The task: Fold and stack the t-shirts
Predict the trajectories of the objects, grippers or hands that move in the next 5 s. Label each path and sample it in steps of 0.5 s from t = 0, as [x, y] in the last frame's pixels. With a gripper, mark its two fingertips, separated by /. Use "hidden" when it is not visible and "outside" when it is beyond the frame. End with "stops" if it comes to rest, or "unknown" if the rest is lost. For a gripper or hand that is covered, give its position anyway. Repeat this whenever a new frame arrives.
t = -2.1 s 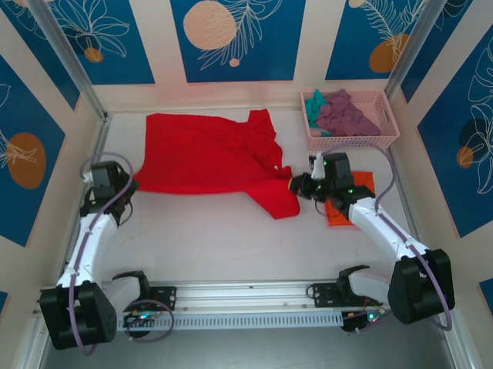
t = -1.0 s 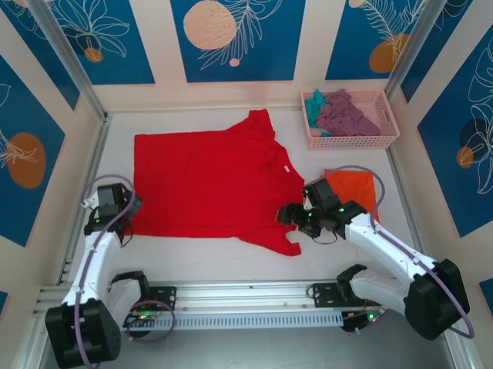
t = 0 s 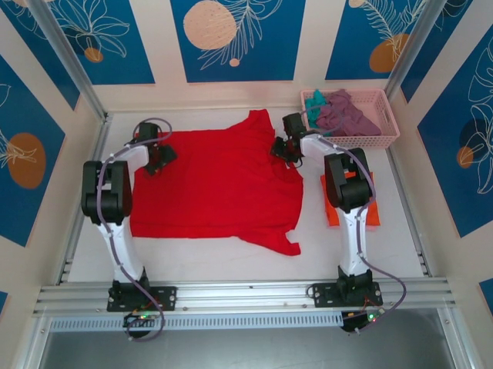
robot's left gripper: [158, 168]/[172, 158] [161, 157]/[177, 145] [145, 168]/[166, 152] [131, 225]/[145, 208] [132, 235]/[140, 224] [135, 227]/[135, 227] stops
robot's right gripper: [273, 153]/[280, 156] [271, 138]/[281, 143] [268, 144]/[284, 148] [263, 190]/[279, 192] [262, 193]/[277, 195] [263, 194]/[279, 197] [275, 224]/[293, 226] [273, 255]/[287, 251] [268, 239]/[268, 239] [278, 237]/[296, 244] [272, 245]/[287, 247]

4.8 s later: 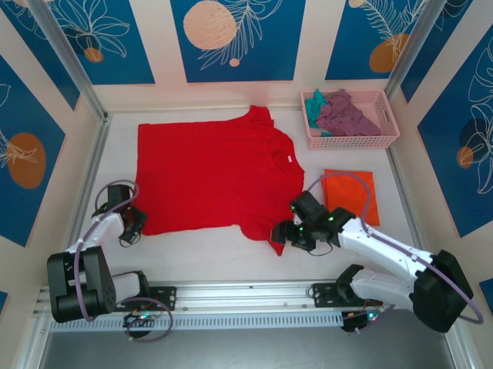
red t-shirt: [220, 176] [220, 176] [220, 176] [221, 176] [222, 175] [222, 166] [222, 164] [222, 161] stops
robot's left gripper: [138, 227]/[138, 227] [138, 227]/[138, 227] [138, 226]/[138, 226] [136, 227]/[136, 227] [134, 218]/[134, 218] [132, 201]/[132, 201] [133, 191]/[133, 191] [135, 173]/[135, 173] [139, 165]/[139, 165] stops
robot's right gripper: [275, 239]/[292, 243] [271, 237]/[282, 239] [275, 232]/[285, 237] [282, 239]/[282, 239] [282, 212]/[282, 212] [280, 185]/[281, 185] [279, 168]/[279, 168] [279, 158]/[280, 158] [282, 157]/[283, 157] [283, 151]/[283, 151] [283, 151]/[283, 151]

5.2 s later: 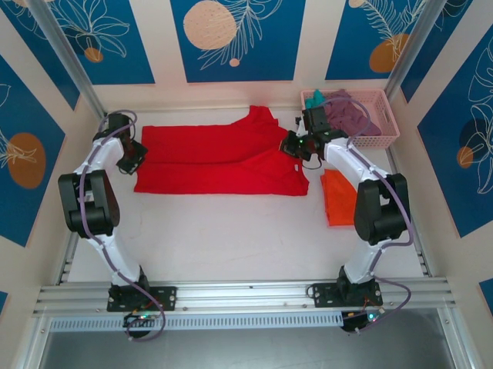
red t-shirt: [222, 158] [222, 158] [222, 158] [222, 158] [222, 158] [222, 160] [223, 163] [230, 185] [226, 198] stops
robot's left gripper: [141, 163]/[141, 163] [141, 163]/[141, 163] [142, 162]/[142, 162] [143, 162]/[143, 162] [139, 170]/[149, 159] [160, 167]/[175, 155] [159, 189]/[172, 177] [158, 218]/[171, 203] [146, 221]/[163, 205] [142, 192]/[157, 178] [149, 186]/[165, 173]
robot's right gripper: [282, 148]/[283, 149] [282, 148]/[283, 148] [282, 148]/[283, 148] [282, 148]/[283, 149] [279, 146]/[292, 152] [265, 161]/[276, 165] [269, 186]/[279, 190] [280, 210]/[290, 215] [279, 195]/[291, 199] [257, 156]/[267, 159] [270, 168]/[278, 172]

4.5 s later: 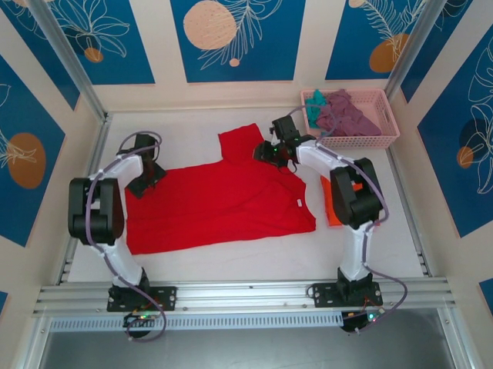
robot's left gripper: [142, 192]/[157, 178] [149, 185]/[165, 173] [145, 174]/[159, 163] [137, 167]/[145, 160] [135, 170]/[142, 162] [138, 165]/[140, 163] [138, 166]/[143, 161] [139, 165]/[144, 159] [143, 166]/[146, 162] stops
robot's right gripper: [257, 156]/[267, 159] [270, 168]/[279, 172] [267, 166]/[276, 170] [260, 162]/[269, 165] [261, 166]/[271, 169] [261, 167]/[271, 171] [257, 152]/[267, 155] [259, 160]/[268, 163] [259, 159]/[269, 163] [262, 155]/[271, 159] [268, 132]/[276, 135]

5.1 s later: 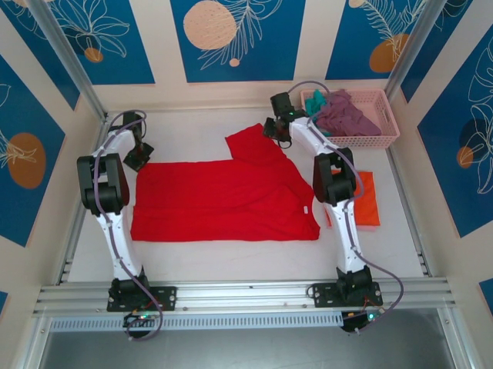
red t-shirt: [227, 196] [227, 196] [227, 196] [227, 197] [227, 197] [226, 198] [225, 201] [224, 206] [224, 210] [224, 214] [225, 215]
robot's left gripper: [143, 164]/[143, 164] [144, 164]/[144, 164] [144, 164]/[144, 164] [145, 162]/[145, 162] [141, 157]/[141, 157] [141, 162]/[141, 162] [139, 170]/[139, 170] [136, 179]/[136, 179] [133, 179]/[133, 179] [133, 190]/[133, 190] [130, 192]/[130, 192]
robot's right gripper: [267, 133]/[275, 135] [267, 143]/[276, 143] [268, 144]/[269, 144] [269, 140]/[270, 140] [271, 134]/[272, 134] [274, 139]/[275, 139] [275, 155]/[276, 155] [281, 171]/[281, 170] [288, 187]/[289, 187] [290, 193]/[290, 193] [293, 194]/[293, 194]

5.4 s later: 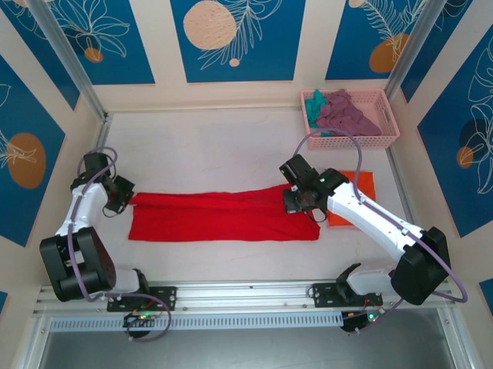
robot's left gripper: [130, 197]/[130, 197] [133, 209]/[133, 209] [130, 200]/[130, 200] [127, 183]/[127, 183] [131, 187]/[131, 187] [131, 195]/[131, 195] [126, 203]/[126, 203] [131, 216]/[131, 216] [127, 226]/[136, 213] [132, 216]/[148, 196] [141, 221]/[157, 202]
robot's right gripper: [294, 203]/[295, 203] [293, 214]/[294, 214] [292, 204]/[293, 204] [289, 200]/[289, 200] [286, 203]/[286, 203] [291, 214]/[291, 213] [295, 219]/[296, 219] [293, 223]/[294, 223] [284, 222]/[300, 221] [288, 218]/[305, 220] [303, 220]/[312, 224]

